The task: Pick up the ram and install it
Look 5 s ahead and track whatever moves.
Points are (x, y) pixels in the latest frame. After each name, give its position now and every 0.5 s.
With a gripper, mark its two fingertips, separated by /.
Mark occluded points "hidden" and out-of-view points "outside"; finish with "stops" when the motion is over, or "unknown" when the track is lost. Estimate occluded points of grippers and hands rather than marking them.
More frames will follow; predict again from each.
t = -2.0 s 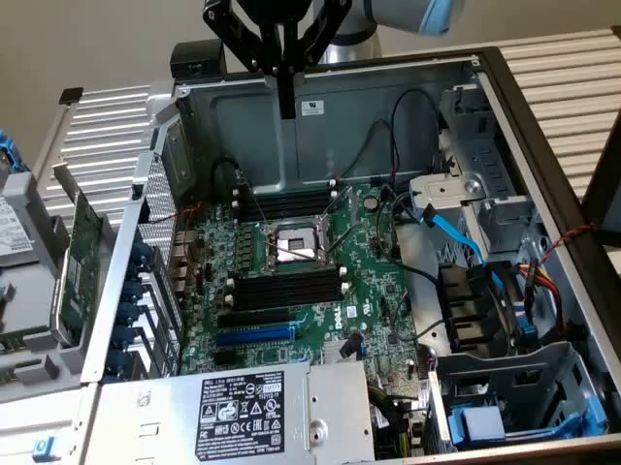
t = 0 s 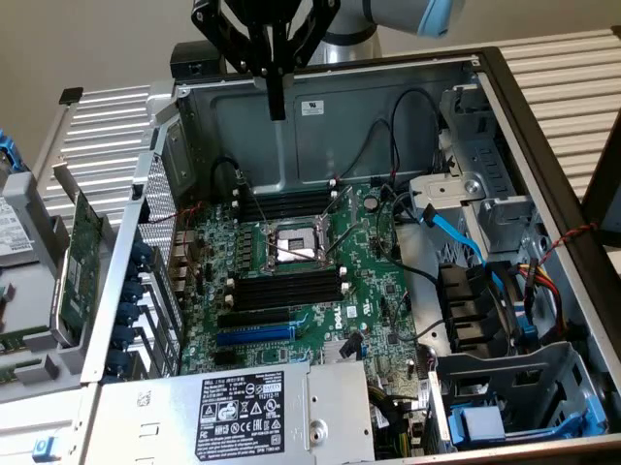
black robot gripper: (275, 119)/(281, 119) (258, 122)/(266, 121) (236, 124)/(244, 123) (215, 126)/(223, 126) (193, 128)/(201, 128) (170, 131)/(177, 131) (146, 134)/(154, 133) (122, 136)/(130, 135) (99, 139)/(107, 138) (75, 142)/(83, 141) (52, 146)/(60, 145)

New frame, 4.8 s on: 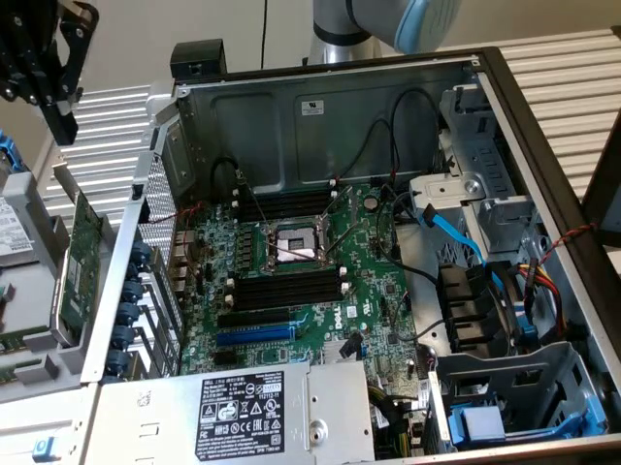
black robot gripper: (61, 144)/(69, 143) (38, 148)/(46, 147) (17, 152)/(24, 151) (0, 155)/(6, 154) outside outside outside outside outside outside outside

